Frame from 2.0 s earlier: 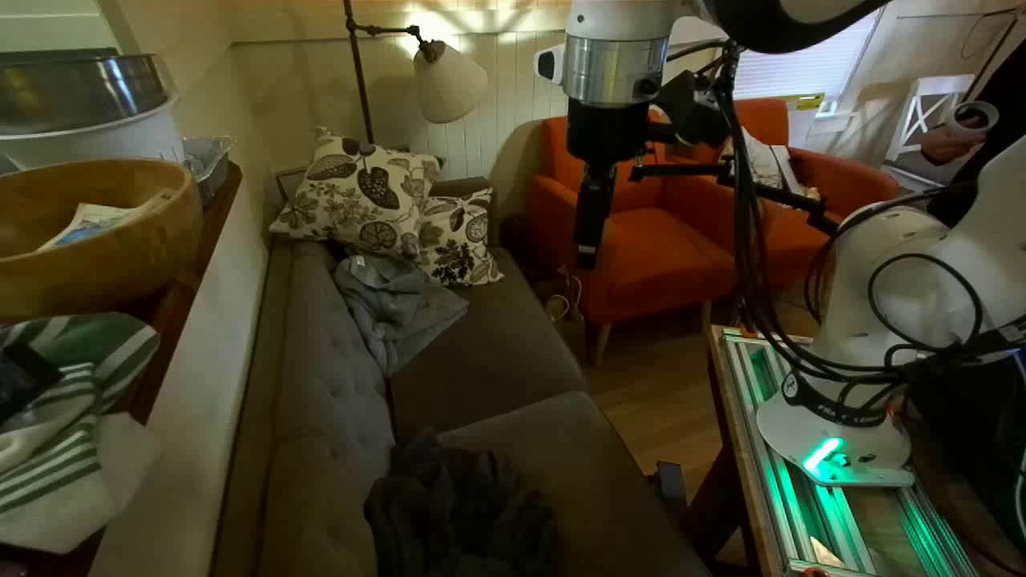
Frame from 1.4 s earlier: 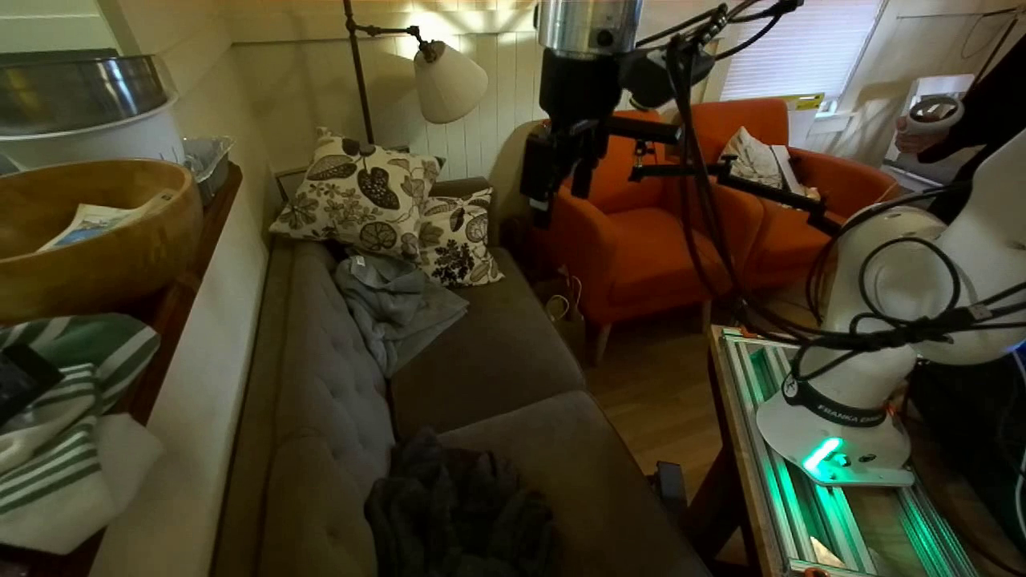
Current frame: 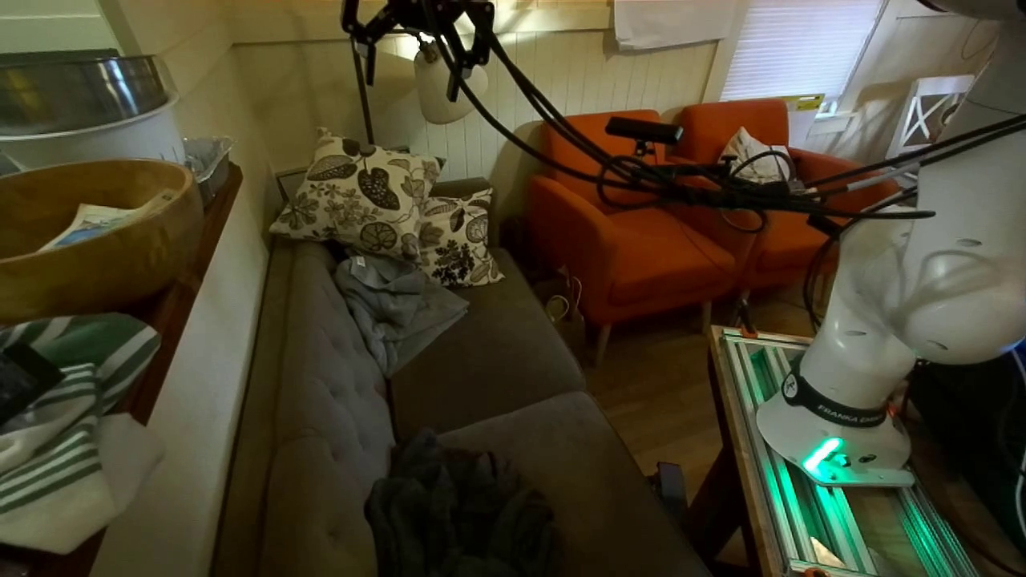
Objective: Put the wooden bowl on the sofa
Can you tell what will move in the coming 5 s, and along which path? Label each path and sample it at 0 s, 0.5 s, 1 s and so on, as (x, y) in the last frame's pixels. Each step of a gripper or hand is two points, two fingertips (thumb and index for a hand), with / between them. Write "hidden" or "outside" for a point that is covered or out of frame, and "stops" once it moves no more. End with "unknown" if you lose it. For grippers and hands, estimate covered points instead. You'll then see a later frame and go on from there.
wooden bowl: (77, 237) (77, 237) (77, 237) (77, 237) (77, 237) (77, 237) (77, 237) (77, 232) (61, 173) (61, 138) (119, 171)
human hand: outside outside outside outside outside outside (944, 119)/(925, 139) (956, 82)/(935, 100) (992, 38)/(974, 52) (1016, 16)/(1002, 29) outside
gripper: (448, 96)/(372, 81) (371, 82)/(295, 53) (307, 128)/(225, 99) (289, 132)/(206, 97) (251, 186)/(172, 148) (230, 208)/(152, 173) (206, 215)/(170, 201) (202, 208)/(179, 199) (172, 144)/(145, 131) (165, 99)/(134, 82) (218, 150)/(194, 134)

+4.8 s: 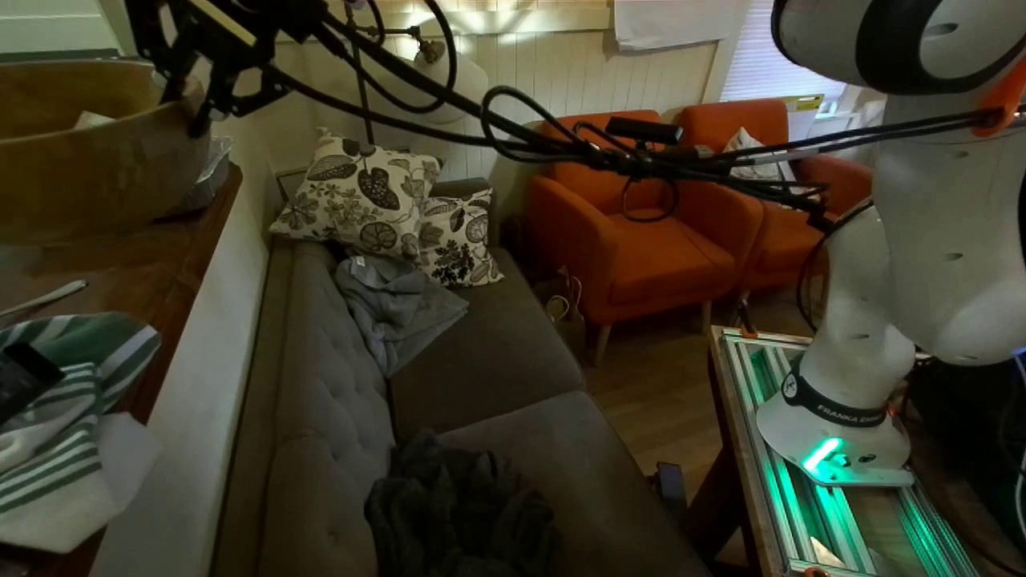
wooden bowl: (79, 151) (181, 201) (337, 251) (479, 278) (464, 267) (413, 321) (451, 378) (475, 389) (489, 360) (479, 348) (464, 343)
gripper: (192, 126)/(165, 109) (276, 187)/(256, 172) (420, 244)/(406, 231) (551, 287)/(541, 274) (510, 261)/(504, 249) (432, 320)/(425, 310) (476, 379)/(471, 370) (497, 391)/(492, 382) (499, 381)/(496, 371) (487, 369)/(485, 359) (466, 386)/(462, 376)

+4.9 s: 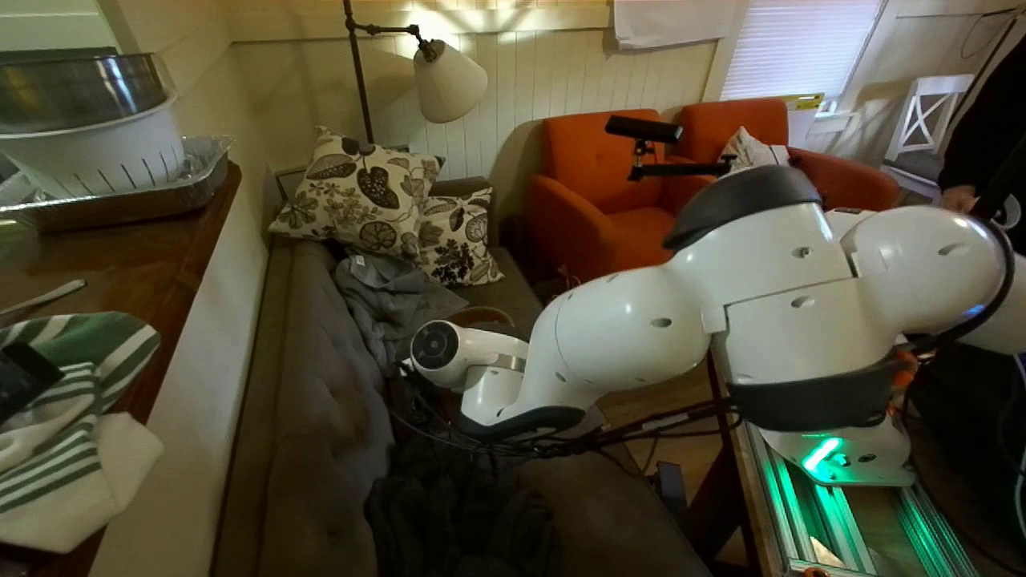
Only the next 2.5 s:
wooden bowl: (467, 341) (445, 355) (448, 371) (452, 385) (456, 395) (460, 405)
human hand: (957, 196)/(943, 205) (965, 202)/(949, 220) (967, 127)/(947, 146) (958, 67)/(937, 83) (929, 45)/(908, 59) (899, 23)/(880, 35)
gripper: (469, 385)/(466, 375) (454, 396)/(450, 386) (448, 403)/(444, 393) (463, 425)/(460, 415) (472, 405)/(464, 374) (476, 404)/(462, 367)

